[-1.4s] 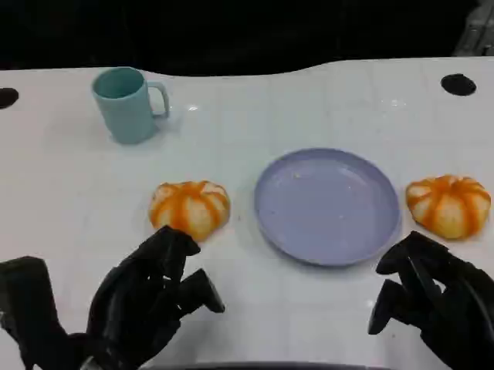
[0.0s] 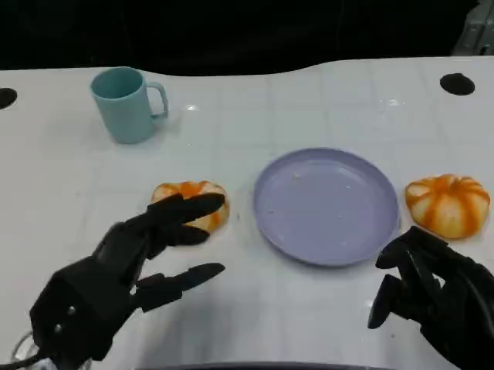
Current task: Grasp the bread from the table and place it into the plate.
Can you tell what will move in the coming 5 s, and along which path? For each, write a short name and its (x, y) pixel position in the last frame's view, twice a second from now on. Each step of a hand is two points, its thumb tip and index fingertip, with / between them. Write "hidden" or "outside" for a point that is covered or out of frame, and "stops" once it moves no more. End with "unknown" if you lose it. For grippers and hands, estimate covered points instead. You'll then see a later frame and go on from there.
orange-striped bread bun: (190, 211) (190, 211) (190, 211) (191, 211) (192, 210) (201, 212) (206, 170) (243, 133) (304, 147) (338, 173) (335, 205)
left robot hand: (223, 267)/(224, 199) (194, 267)/(219, 179) (189, 260)/(225, 177) (188, 247)/(218, 181) (186, 234)/(208, 184) (193, 235)/(214, 190) (194, 203)/(207, 153) (229, 166)/(243, 117) (295, 170)/(308, 130) (326, 190)/(341, 153) (321, 212)/(339, 175)

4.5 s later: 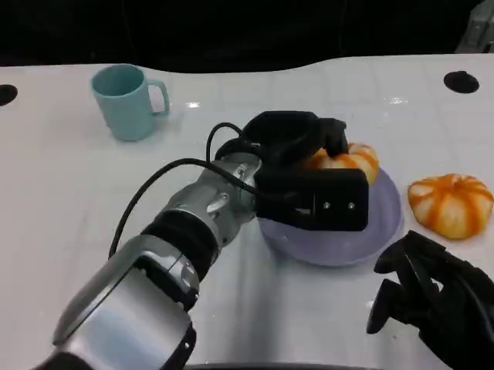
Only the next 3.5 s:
orange-striped bread bun: (338, 173) (335, 205) (330, 211) (323, 211) stops
left robot hand: (326, 190)/(341, 153) (321, 212)/(339, 175) (313, 204)/(326, 155) (318, 191)/(321, 135) (277, 234)/(266, 177) (242, 281)/(218, 223) (235, 307)/(208, 248) (235, 311)/(209, 253)

